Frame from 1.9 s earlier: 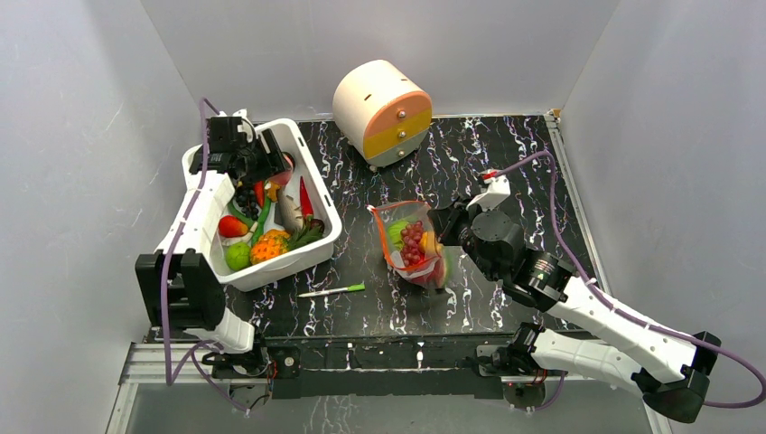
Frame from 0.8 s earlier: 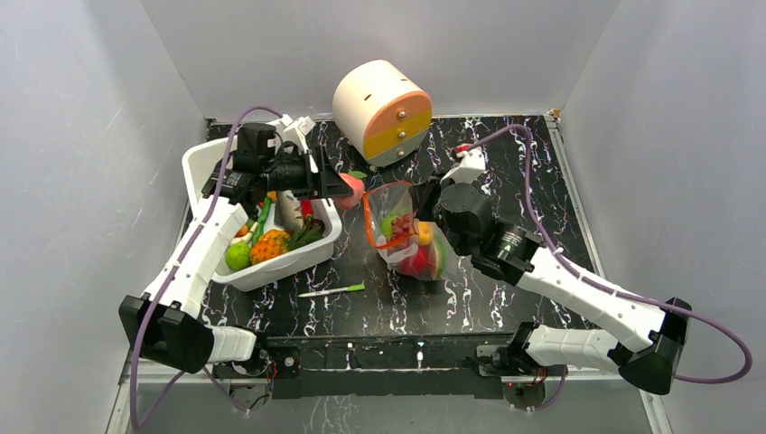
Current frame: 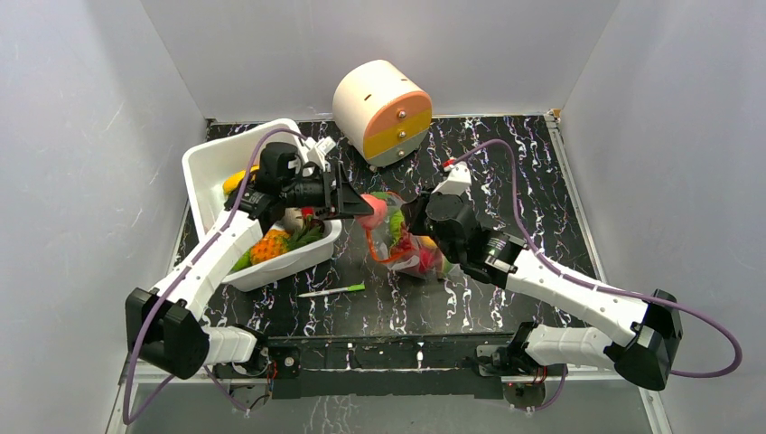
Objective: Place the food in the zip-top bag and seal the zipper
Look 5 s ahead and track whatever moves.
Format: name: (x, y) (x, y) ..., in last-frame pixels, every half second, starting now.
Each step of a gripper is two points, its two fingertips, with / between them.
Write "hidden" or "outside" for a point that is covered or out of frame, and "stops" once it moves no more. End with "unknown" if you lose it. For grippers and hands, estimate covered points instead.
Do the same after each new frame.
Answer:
pink toy peach: (372, 212) (385, 221) (389, 226) (389, 232) (389, 235) (387, 241) (390, 244) (393, 245) stops
robot's left gripper: (362, 215)/(373, 212) (376, 222)/(388, 219) (381, 231)/(395, 228) (383, 237)/(398, 234) (380, 235)/(398, 232) (368, 228)/(393, 227) (345, 208)/(375, 212) (296, 181)/(322, 180) (261, 184)/(277, 178) (258, 187)/(268, 181) (268, 189)/(276, 184)

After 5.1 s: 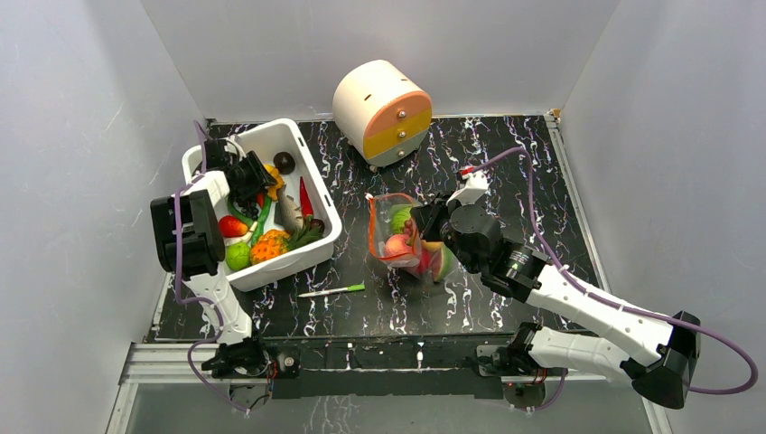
pink toy peach: (399, 247) (399, 247) (399, 247) (401, 246) (406, 247) (404, 246) (400, 246) (388, 257) (389, 257) (408, 267) (411, 269)
knobbly orange toy food piece: (274, 181) (275, 180) (274, 177) (281, 173) (317, 179) (356, 198) (391, 220) (389, 233) (390, 237) (390, 251) (391, 252)
green toy cabbage: (405, 219) (405, 219) (405, 219) (405, 220) (407, 221) (407, 221) (406, 221) hidden (395, 222) (396, 239) (396, 240)
robot's left gripper: (269, 188)/(277, 183) (275, 185)/(275, 185) (273, 181)/(274, 181) (276, 177)/(276, 177) (315, 182)/(315, 181) (353, 204)/(354, 204) (386, 225)/(386, 225) (384, 232)/(387, 232) (374, 217)/(387, 219) (356, 222)/(362, 240) (361, 230)/(362, 248)
robot's right gripper: (413, 209)/(413, 209) (413, 208)/(413, 208) (413, 208)/(413, 208) (419, 206)/(419, 206) (425, 205)/(425, 205) (423, 204)/(423, 204) (412, 206)/(412, 206) (396, 214)/(396, 214) (406, 214)/(406, 214) (415, 216)/(415, 216) (416, 217)/(416, 217)

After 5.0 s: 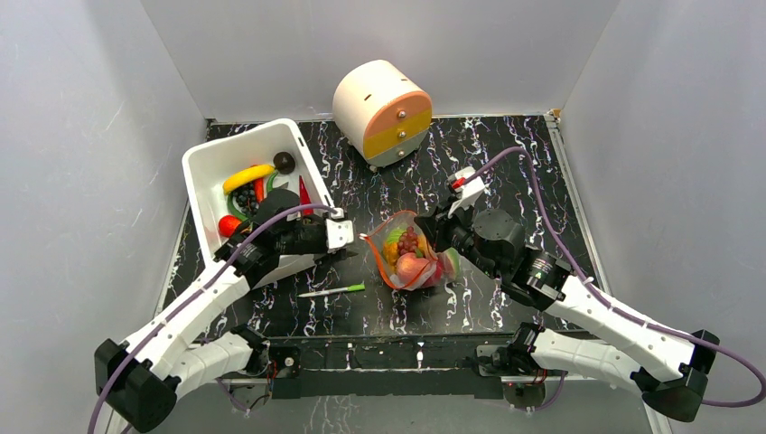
clear zip-top bag with orange zipper: (412, 251) (413, 251) (413, 253) (412, 256) (415, 257) (416, 260) (416, 262) (415, 264) stops
pink toy peach: (410, 269) (411, 270) (413, 273) (415, 276) (425, 271) (431, 266) (434, 265) (436, 266) stops
knobbly orange toy food piece: (391, 252) (391, 253) (390, 254) (388, 255) (393, 257) (398, 257) (398, 259) (397, 263) (395, 271) stops
green toy cabbage: (396, 240) (396, 241) (395, 242) (393, 245) (392, 244) (389, 251) (387, 255) (385, 258) (383, 261) stops
robot's left gripper: (358, 233)/(360, 251) (365, 231)/(366, 245) (366, 241)/(366, 241) (368, 242)/(368, 242) (374, 237)/(374, 237) (378, 236)/(378, 236) (379, 238)/(379, 238) (378, 240)/(378, 240) (377, 242)/(377, 242) (372, 241)/(372, 241) (375, 237)/(376, 254)
robot's right gripper: (416, 217)/(416, 217) (416, 220)/(416, 220) (416, 219)/(417, 218) (408, 228)/(420, 219) (391, 219)/(409, 202) (380, 231)/(387, 220) (374, 236)/(378, 228) (375, 236)/(375, 235) (381, 239)/(382, 238) (389, 240)/(389, 239) (388, 244)/(389, 244)

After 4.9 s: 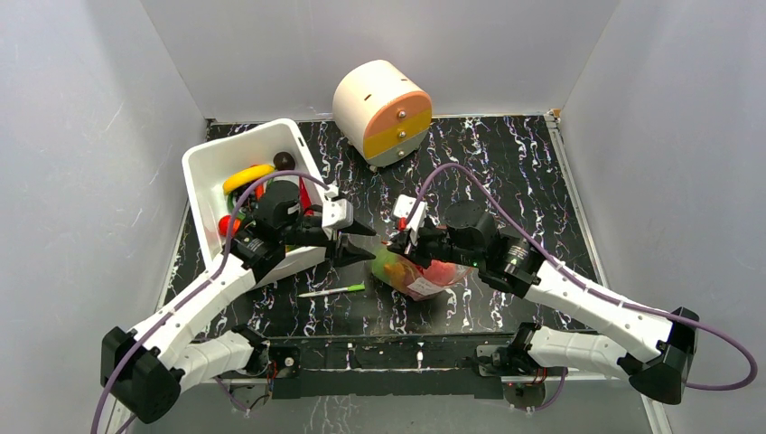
clear zip-top bag with orange zipper: (415, 270) (414, 269) (411, 269) (404, 269) (402, 269) (402, 269) (402, 266) (396, 254) (387, 236) (384, 230) (387, 236)
pink toy peach: (439, 270) (440, 268) (439, 266) (435, 266) (432, 267) (432, 267) (430, 267) (421, 258) (410, 243) (407, 238) (410, 248)
knobbly orange toy food piece: (396, 273) (394, 272) (393, 273) (391, 276) (390, 278) (390, 279) (386, 276) (378, 260) (369, 239) (364, 232) (368, 241)
green toy cabbage: (384, 265) (382, 264) (380, 264) (375, 267) (372, 270) (372, 270) (372, 265) (371, 248) (368, 227) (363, 223) (363, 236)
robot's left gripper: (377, 236)/(377, 255) (383, 244)/(383, 247) (381, 244)/(381, 244) (379, 241)/(379, 241) (383, 234)/(383, 249) (386, 239)/(386, 239) (377, 226)/(377, 226) (370, 202)/(370, 202) (347, 171)/(347, 171) (341, 168)/(341, 168) (329, 164)/(344, 175)
robot's right gripper: (388, 245)/(388, 245) (383, 246)/(383, 245) (384, 243)/(385, 242) (392, 242)/(393, 241) (399, 246)/(399, 245) (396, 247)/(396, 246) (399, 240)/(399, 239) (412, 239)/(412, 239) (426, 241)/(426, 240) (432, 238)/(432, 237) (430, 233)/(431, 233)

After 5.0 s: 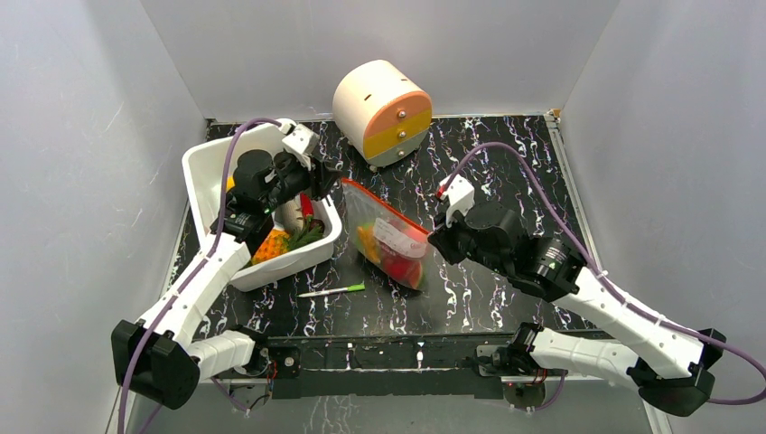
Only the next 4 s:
clear zip-top bag with orange zipper: (387, 236) (397, 228) (415, 213) (452, 186) (481, 175) (496, 179) (504, 182) stops
pink toy peach: (409, 248) (421, 236) (440, 219) (478, 191) (508, 179) (525, 182) (533, 185) hidden hidden
knobbly orange toy food piece: (367, 241) (383, 237) (404, 223) (440, 188) (468, 170) (489, 165) (502, 163) hidden (502, 163)
green toy cabbage: (363, 236) (372, 237) (388, 230) (423, 202) (451, 184) (470, 179) (479, 177) stops
robot's left gripper: (333, 165)/(342, 171) (320, 168)/(347, 190) (314, 181)/(342, 200) (314, 200)/(341, 215) (302, 200)/(332, 209) (297, 196)/(328, 206) (290, 195)/(323, 203) (282, 188)/(315, 193) (284, 193)/(317, 197)
robot's right gripper: (430, 237)/(431, 237) (436, 221)/(437, 221) (474, 183)/(475, 183) (516, 159)/(517, 159) (539, 155)/(540, 155) (550, 159)/(561, 161) (512, 146)/(548, 152) (480, 176)/(509, 179) (464, 199)/(490, 196)

